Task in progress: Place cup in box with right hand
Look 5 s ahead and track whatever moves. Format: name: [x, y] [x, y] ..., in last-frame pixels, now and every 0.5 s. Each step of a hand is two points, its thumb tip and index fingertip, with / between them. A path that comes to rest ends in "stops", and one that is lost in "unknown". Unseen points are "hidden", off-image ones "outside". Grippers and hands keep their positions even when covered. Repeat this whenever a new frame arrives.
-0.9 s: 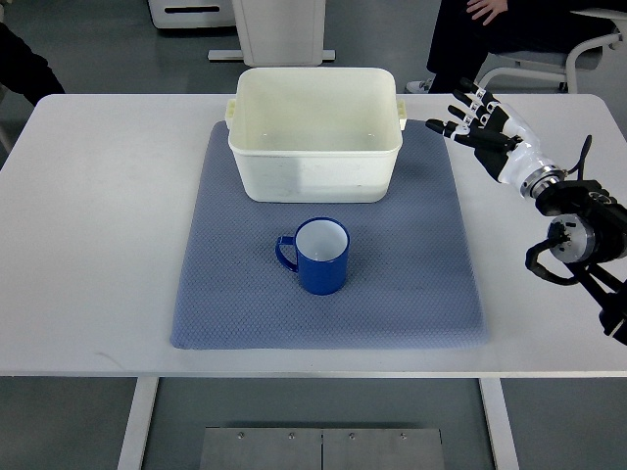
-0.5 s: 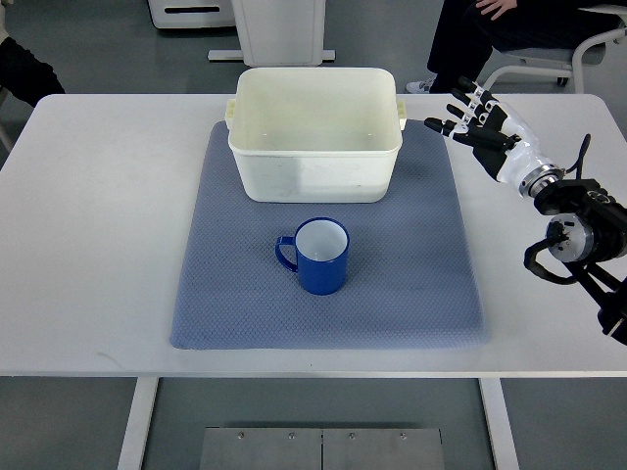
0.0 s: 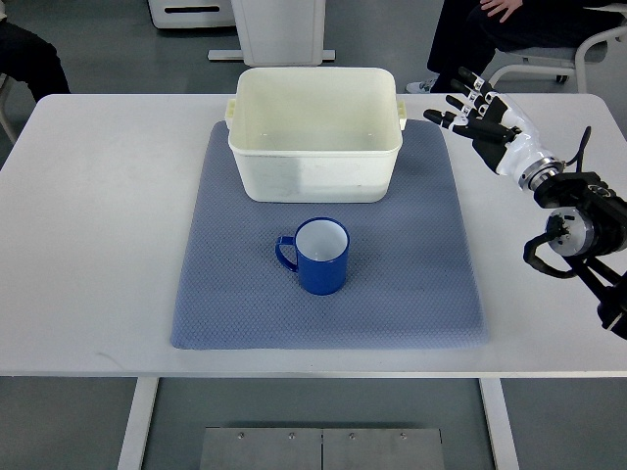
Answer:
right robot hand: [424, 114]/[445, 115] [425, 113]/[447, 114] [426, 107]/[447, 108] [419, 78]/[440, 75] [342, 124]/[348, 94] [289, 187]/[286, 137] [281, 239]/[278, 183] [295, 234]/[293, 182] [302, 247]/[302, 197] [307, 265]/[300, 207] [307, 277]/[304, 221]

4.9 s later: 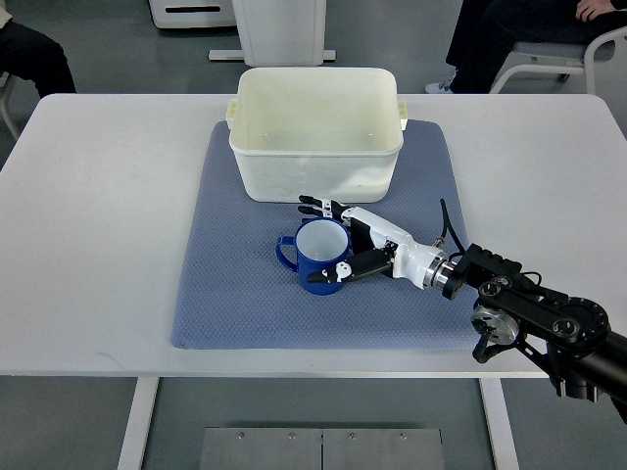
blue mug: [320, 256] [320, 253] [330, 227] [334, 175] [339, 124] [343, 73] [330, 98] [329, 105] [322, 128] [312, 160] [312, 160]
right robot hand: [308, 278]/[302, 220] [304, 272]/[311, 225] [313, 244]/[326, 199] [314, 190]/[331, 148] [315, 137]/[337, 96] [315, 83]/[342, 44] [304, 108]/[328, 70] [302, 116]/[327, 77] [297, 115]/[328, 79] [301, 115]/[339, 83] [360, 127]/[392, 106]

